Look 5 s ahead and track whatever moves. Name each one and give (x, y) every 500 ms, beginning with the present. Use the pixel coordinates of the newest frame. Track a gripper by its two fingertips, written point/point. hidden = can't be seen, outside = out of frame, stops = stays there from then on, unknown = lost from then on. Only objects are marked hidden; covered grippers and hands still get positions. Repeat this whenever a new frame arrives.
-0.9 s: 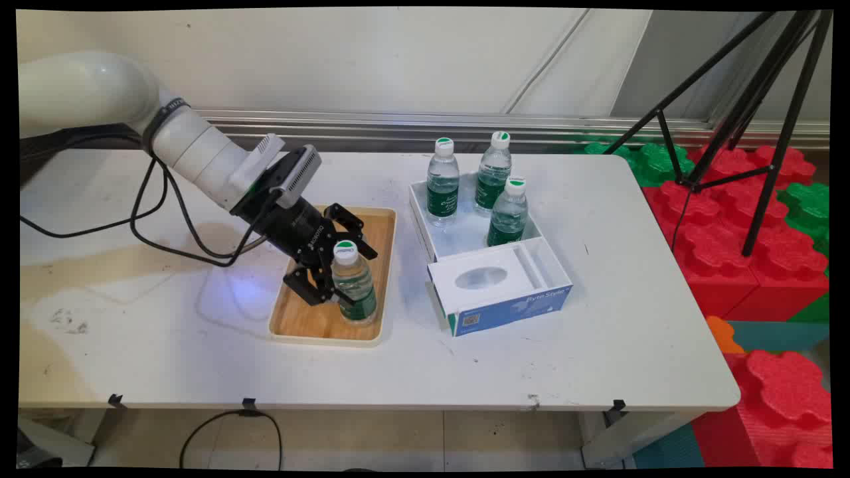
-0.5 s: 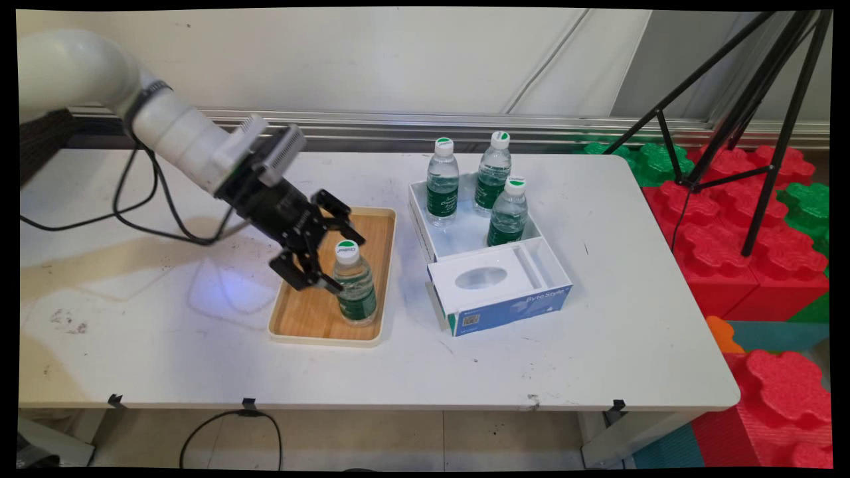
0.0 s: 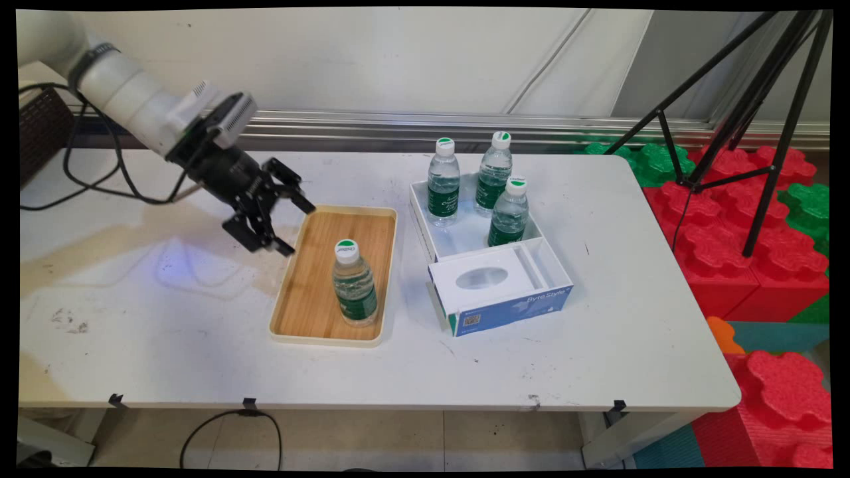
water bottle with green label: (442, 182) (442, 182) (442, 182) (442, 182) (443, 182) (444, 182) (443, 180) (421, 152) (374, 143) (357, 159) (369, 183)
black robot gripper: (291, 252)/(312, 210) (329, 196)/(338, 160) (386, 183)/(391, 152) (440, 175)/(443, 148) (451, 187)/(451, 160) (454, 193)/(452, 167) (451, 190)/(451, 165) (431, 161)/(431, 137) (382, 155)/(385, 130) (365, 172)/(369, 146) (376, 195)/(379, 168)

